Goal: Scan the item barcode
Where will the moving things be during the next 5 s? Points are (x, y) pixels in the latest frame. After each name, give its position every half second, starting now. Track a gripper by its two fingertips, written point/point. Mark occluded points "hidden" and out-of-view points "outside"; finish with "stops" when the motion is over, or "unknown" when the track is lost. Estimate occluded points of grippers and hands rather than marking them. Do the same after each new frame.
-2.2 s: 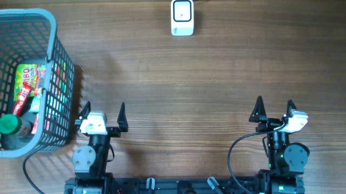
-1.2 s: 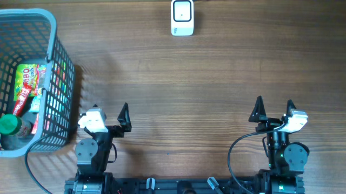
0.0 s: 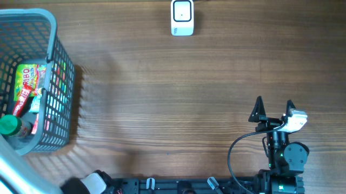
jar with green lid: (15, 126) (15, 126) (15, 126) (15, 126) (15, 126) (16, 123) (114, 68) (162, 62) (181, 79) (197, 93) (197, 93)
robot's left gripper: outside (1, 119)/(5, 89) (0, 122)/(5, 92) outside/(2, 110) (9, 139)/(11, 113) (19, 134)/(20, 119) (74, 51)/(80, 34) (188, 88)/(204, 84) (180, 48)/(212, 58) (11, 120)/(11, 88) (35, 138)/(39, 112)

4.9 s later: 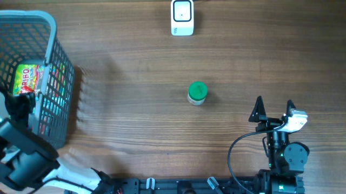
small red and white packet: (39, 126) (39, 126) (48, 59) (156, 110) (166, 109) stops
teal wipes pack: (43, 106) (43, 106) (43, 106) (43, 106) hidden (43, 106) (37, 98) (28, 85) (80, 61) (146, 106) (145, 106)
red Nescafe stick sachet: (19, 106) (19, 106) (19, 106) (19, 106) (19, 106) (19, 106) (20, 107) (21, 108) (27, 115) stops
robot's left gripper: (32, 134)/(35, 108) (44, 137)/(46, 123) (43, 63)/(48, 45) (149, 111)/(158, 99) (152, 103)/(168, 80) outside (33, 110)/(40, 84) (39, 98)/(39, 98) (103, 66)/(103, 66) (148, 109)/(149, 88) (14, 75)/(19, 34)

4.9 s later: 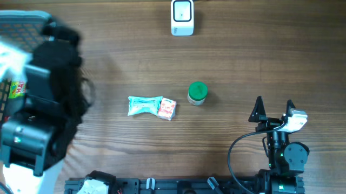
Haribo candy bag: (36, 81) (36, 81) (36, 81) (33, 76) (55, 41) (219, 52) (240, 77) (239, 87) (239, 91) stops
robot's left gripper: (40, 57)/(53, 20) (14, 89)/(20, 60) (37, 92)/(45, 71) (43, 85)/(43, 85) (22, 43)/(22, 43) (215, 55)/(215, 55) (234, 78)/(249, 80) (26, 60)/(47, 26) (16, 113)/(17, 88) (29, 119)/(34, 98) (25, 119)/(25, 119)

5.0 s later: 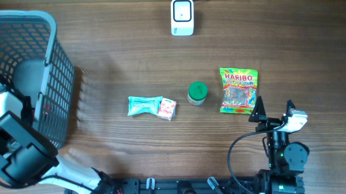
red Nescafe stick sachet: (27, 115) (26, 65) (183, 92) (186, 98) stops
robot's left gripper: (25, 119)/(25, 119) (6, 58)/(6, 58) (184, 82)/(184, 82) (187, 88)/(188, 88) (118, 8)/(156, 0) outside outside outside outside/(5, 149) (68, 115)/(95, 102) (79, 122)/(103, 109)
robot's right gripper: (260, 97)/(288, 100) (260, 97)/(288, 100) (260, 97)/(288, 100) (260, 97)/(288, 100) (260, 97)/(288, 100) (260, 97)/(288, 100) (260, 97)/(288, 100) (246, 100)/(266, 100) (259, 98)/(281, 112) (206, 70)/(230, 86) (195, 91)/(211, 100)

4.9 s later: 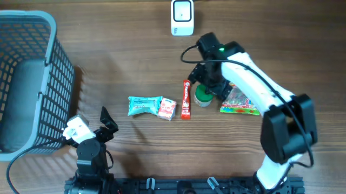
jar with green lid: (204, 95) (202, 92) (203, 91) (203, 91) (199, 96) (208, 97) (210, 98) (208, 95) (198, 92) (186, 91) (189, 83)
robot's right gripper: (196, 83)/(217, 97) (194, 95)/(211, 91) (193, 73)/(216, 89) (202, 80)/(207, 102) (192, 94)/(209, 98) (187, 83)/(214, 85) (207, 83)/(218, 105) (204, 88)/(215, 105) (194, 87)/(210, 91) (184, 97)/(200, 103) (164, 83)/(176, 89)

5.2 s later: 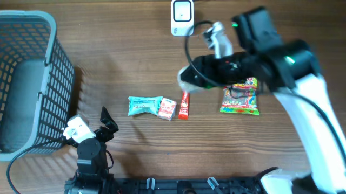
jar with green lid: (194, 79) (196, 5) (187, 3) (196, 4) (344, 66) hidden hidden (345, 99) stops
Haribo candy bag: (239, 91) (239, 91) (239, 91) (239, 91) (239, 91) (239, 91) (239, 91) (239, 91) (214, 90) (182, 84) (148, 75)
robot's right gripper: (185, 75)/(201, 75) (186, 7)/(204, 8) (180, 1)/outside (192, 1)/outside (345, 57)/outside outside (265, 45)/(292, 58) (225, 89)/(251, 89) (225, 96)/(225, 96) (180, 81)/(180, 81) (140, 85)/(140, 85)

